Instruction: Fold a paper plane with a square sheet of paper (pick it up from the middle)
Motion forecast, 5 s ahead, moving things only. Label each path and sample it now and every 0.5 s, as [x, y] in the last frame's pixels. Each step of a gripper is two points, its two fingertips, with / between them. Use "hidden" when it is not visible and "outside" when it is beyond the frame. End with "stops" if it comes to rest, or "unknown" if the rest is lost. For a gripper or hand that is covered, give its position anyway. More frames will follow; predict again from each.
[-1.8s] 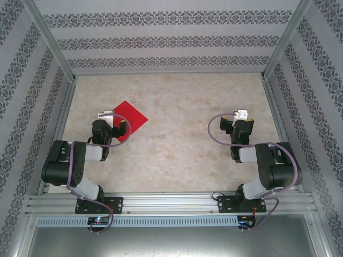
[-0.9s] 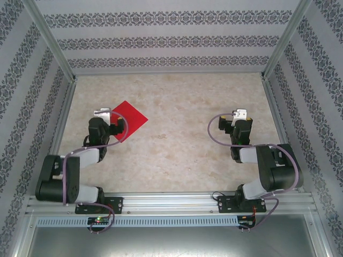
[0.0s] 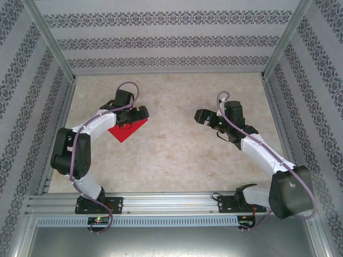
red square paper sheet: [124, 121] [130, 122] [136, 123] [157, 129] [166, 132] [167, 133] [178, 137] [181, 138] stops
robot's left gripper: [128, 120]/[145, 115] [128, 122]/[145, 116] [140, 127]/[156, 122] [164, 139]/[180, 138] [135, 129]/[153, 125] [129, 127]/[147, 122] [131, 128]/[149, 123] [129, 126]/[147, 120] [128, 126]/[146, 120] [127, 127]/[144, 121] [123, 130]/[141, 123]
robot's right gripper: [197, 114]/[211, 119] [189, 120]/[203, 124] [191, 123]/[206, 127] [195, 123]/[208, 129] [168, 125]/[179, 129] [164, 129]/[175, 132] [178, 133]/[189, 138] [167, 130]/[178, 134] [160, 139]/[171, 143] [159, 130]/[175, 134] [163, 130]/[179, 132]

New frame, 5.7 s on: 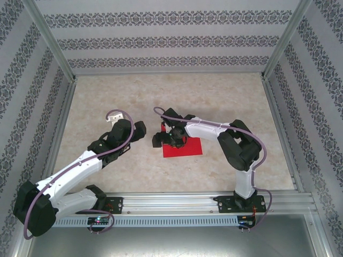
red square paper sheet: [181, 139] [181, 139] [181, 139] [181, 139] [181, 139] [180, 139] [178, 140] [166, 134] [166, 134] [169, 137] [171, 137]
robot's left gripper: [122, 131]/[140, 125] [132, 132]/[150, 128] [134, 134]/[152, 131] [135, 134]/[153, 130] [135, 134]/[153, 130] [135, 134]/[153, 130] [135, 133]/[153, 130] [134, 132]/[152, 128] [134, 132]/[152, 128] [135, 133]/[153, 129] [139, 134]/[156, 130]
robot's right gripper: [156, 146]/[171, 146] [175, 131]/[193, 130] [171, 136]/[189, 133] [172, 139]/[190, 137] [172, 140]/[189, 139] [172, 140]/[187, 139] [174, 140]/[182, 140] [164, 133]/[170, 134] [166, 133]/[172, 137] [170, 135]/[181, 139] [178, 136]/[190, 139]

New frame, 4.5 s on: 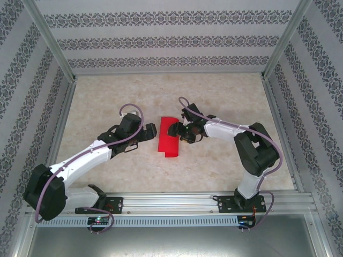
robot's left gripper: [135, 133]/[153, 129] [138, 134]/[156, 130] [141, 134]/[158, 130] [141, 134]/[158, 130] [141, 134]/[158, 130] [140, 134]/[157, 130] [138, 134]/[155, 129] [138, 134]/[155, 129] [138, 135]/[156, 130] [141, 134]/[154, 131] [158, 136]/[158, 135]
robot's right gripper: [170, 135]/[181, 139] [178, 136]/[190, 139] [177, 139]/[191, 142] stops

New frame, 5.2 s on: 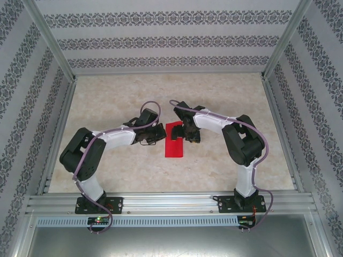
robot's right gripper: [176, 140]/[192, 142] [176, 140]/[192, 142] [176, 140]/[192, 142] [176, 132]/[190, 136] [174, 135]/[175, 135] [177, 141]/[177, 141] [178, 142]/[179, 143] [178, 145]/[178, 145] [179, 147]/[179, 147] [178, 153]/[179, 153] [178, 152]/[179, 152]

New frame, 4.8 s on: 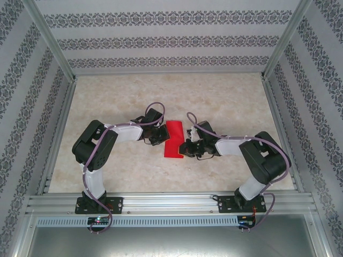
robot's right gripper: [178, 152]/[179, 153] [178, 157]/[179, 157] [179, 146]/[179, 146] [179, 153]/[179, 153] [178, 152]/[178, 153] [179, 157]/[180, 157] [179, 140]/[179, 140] [179, 143]/[179, 143] [178, 135]/[179, 135] stops

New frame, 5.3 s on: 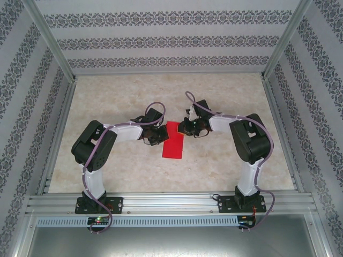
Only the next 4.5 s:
robot's right gripper: [178, 131]/[179, 132] [178, 130]/[179, 131] [180, 124]/[181, 125] [181, 127]/[181, 127] [180, 123]/[180, 123] [180, 126]/[181, 126] [180, 124]/[181, 124] [180, 126]/[181, 126] [177, 136]/[179, 137] [178, 141]/[179, 141]

